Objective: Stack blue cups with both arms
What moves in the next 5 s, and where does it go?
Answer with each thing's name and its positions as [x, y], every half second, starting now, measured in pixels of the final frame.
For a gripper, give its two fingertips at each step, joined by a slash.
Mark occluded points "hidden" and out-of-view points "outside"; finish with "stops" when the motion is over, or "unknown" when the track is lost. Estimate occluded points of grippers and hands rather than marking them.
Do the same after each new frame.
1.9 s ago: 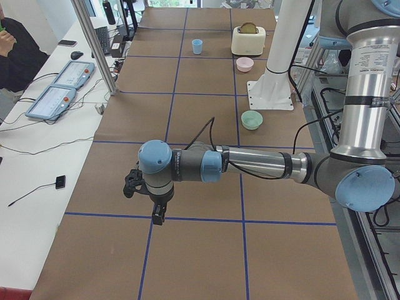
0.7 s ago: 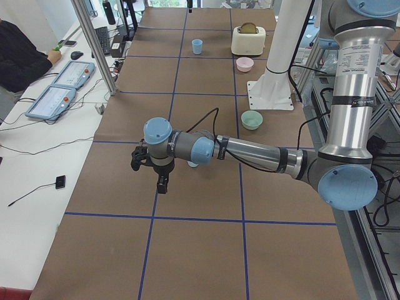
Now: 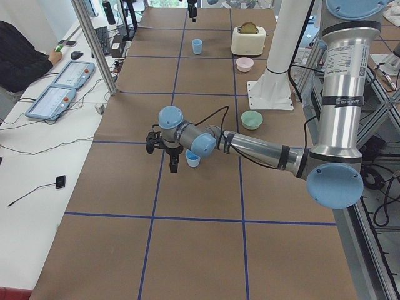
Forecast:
light blue cup: [193, 159] [193, 159] [194, 159] [194, 156] [193, 153] [193, 149] [192, 133] [191, 115] [193, 99] [197, 92] [199, 88]
left black gripper (near arm): [174, 172]/[174, 169] [180, 170]/[181, 165] [187, 167]/[188, 161] [190, 164]/[191, 157] [190, 160]/[192, 153] [191, 156]/[194, 149] [192, 138]/[193, 132] [194, 119]/[192, 113] [197, 100]/[194, 96] [201, 93]/[198, 89] [203, 88]/[200, 85]
right black gripper (far arm): [194, 22]/[194, 20] [195, 27]/[195, 25] [196, 32]/[196, 29] [197, 36]/[197, 33] [198, 38]/[198, 35] [199, 40]/[199, 37] [198, 42]/[199, 39] [197, 43]/[198, 40] [196, 43]/[198, 41] [193, 39]/[195, 37] [189, 38]/[191, 37]

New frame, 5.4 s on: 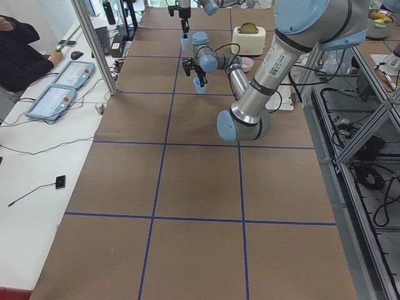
light blue cup: [186, 43] [192, 51] hidden hidden hidden [200, 84] stops
left black gripper (near arm): [204, 86]/[201, 83] [204, 88]/[201, 86] [203, 91]/[200, 88] [201, 94]/[200, 89] [199, 97]/[200, 90] [199, 98]/[200, 91] [199, 98]/[199, 92] [198, 98]/[198, 92] [188, 106]/[189, 101] [179, 114]/[180, 110] [169, 140]/[170, 136]
right black gripper (far arm): [185, 38]/[187, 36] [191, 46]/[193, 45] [195, 55]/[197, 53] [198, 64]/[200, 61] [201, 72]/[202, 70] [201, 79]/[202, 76] [200, 78]/[201, 74] [199, 77]/[200, 72] [190, 58]/[191, 54] [181, 39]/[182, 36] [183, 28]/[183, 25]

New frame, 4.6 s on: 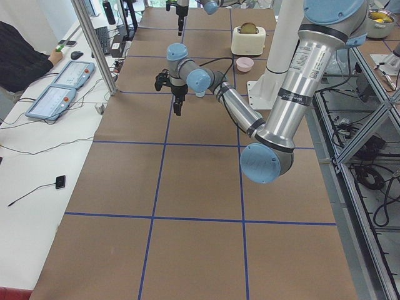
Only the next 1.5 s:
left black gripper (near arm): [177, 116]/[178, 112] [167, 145]/[168, 141] [157, 174]/[159, 170] [149, 194]/[152, 191]
right black gripper (far arm): [179, 36]/[180, 33] [184, 26]/[184, 23] [188, 15]/[188, 13] [191, 8]/[191, 6]

